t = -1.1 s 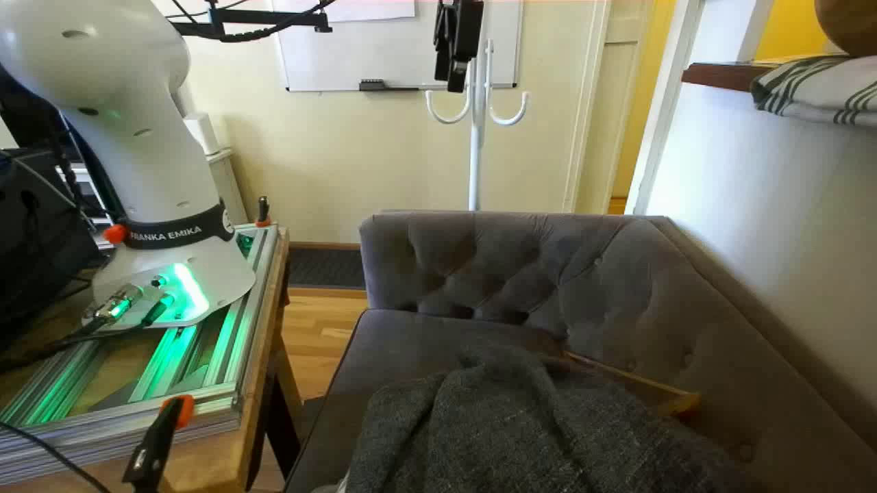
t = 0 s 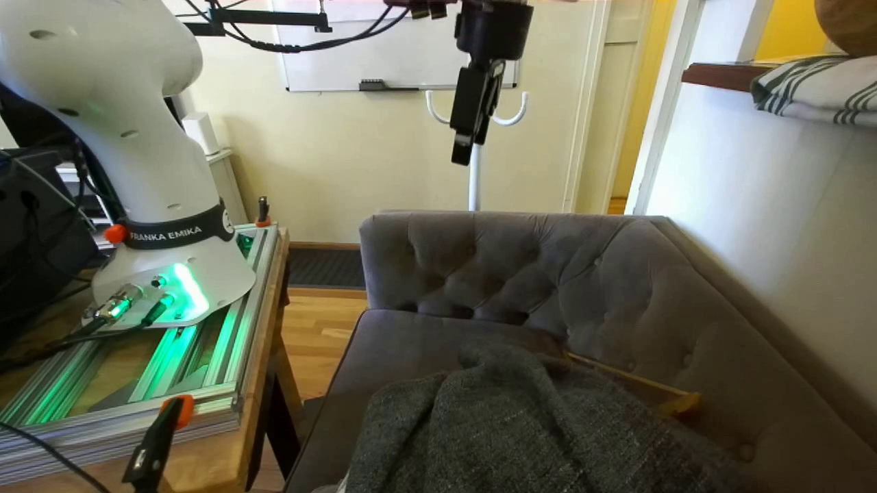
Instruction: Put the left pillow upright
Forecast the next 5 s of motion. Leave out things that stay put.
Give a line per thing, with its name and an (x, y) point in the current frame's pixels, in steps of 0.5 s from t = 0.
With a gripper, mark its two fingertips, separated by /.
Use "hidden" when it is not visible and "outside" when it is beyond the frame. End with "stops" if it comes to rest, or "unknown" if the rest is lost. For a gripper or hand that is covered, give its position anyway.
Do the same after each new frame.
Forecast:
white pillow: (504, 457) (504, 457) (504, 457) (504, 457) (504, 457) (504, 457) (504, 457) (504, 457) (504, 457) (499, 450) (492, 427)
dark gray blanket: (528, 441) (528, 441) (528, 441) (528, 441) (528, 441) (528, 441) (528, 441) (528, 441) (528, 441) (528, 436) (533, 422)
gripper: (462, 161)/(477, 144) (476, 258)/(519, 229) (494, 348)/(567, 316) (480, 450)/(586, 437) (470, 484)/(584, 482) outside outside outside outside outside outside

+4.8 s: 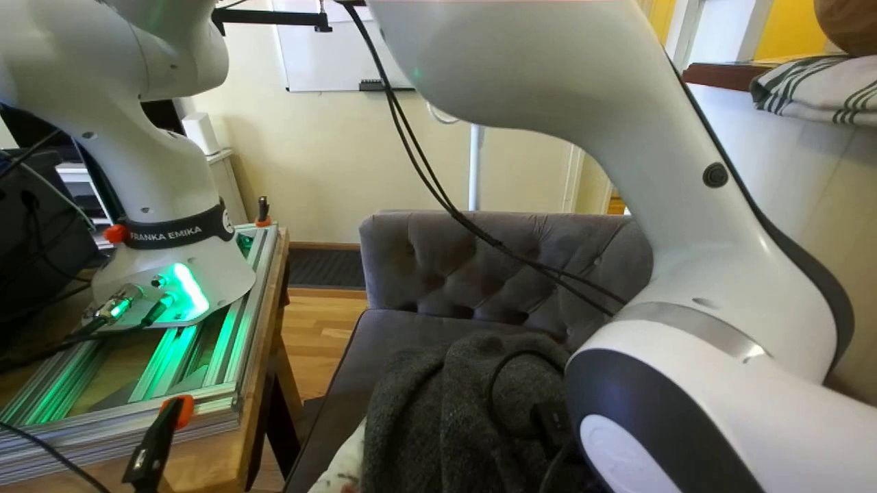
white pillow: (493, 441) (493, 408) (505, 383) (507, 369) (508, 356) (512, 343) (520, 334) (528, 324) stops
dark gray blanket: (529, 430) (539, 412) (545, 398) (544, 390) (543, 383) (543, 375) (544, 367) (545, 359) stops
gripper: outside (560, 473)/(560, 473) (559, 416)/(560, 416) (546, 365)/(547, 365) (538, 348)/(539, 348) (545, 339)/(546, 339) (550, 272)/(550, 272) (563, 239)/(563, 238) (581, 247)/(582, 244) (577, 252)/(588, 234) (573, 240)/(609, 218)

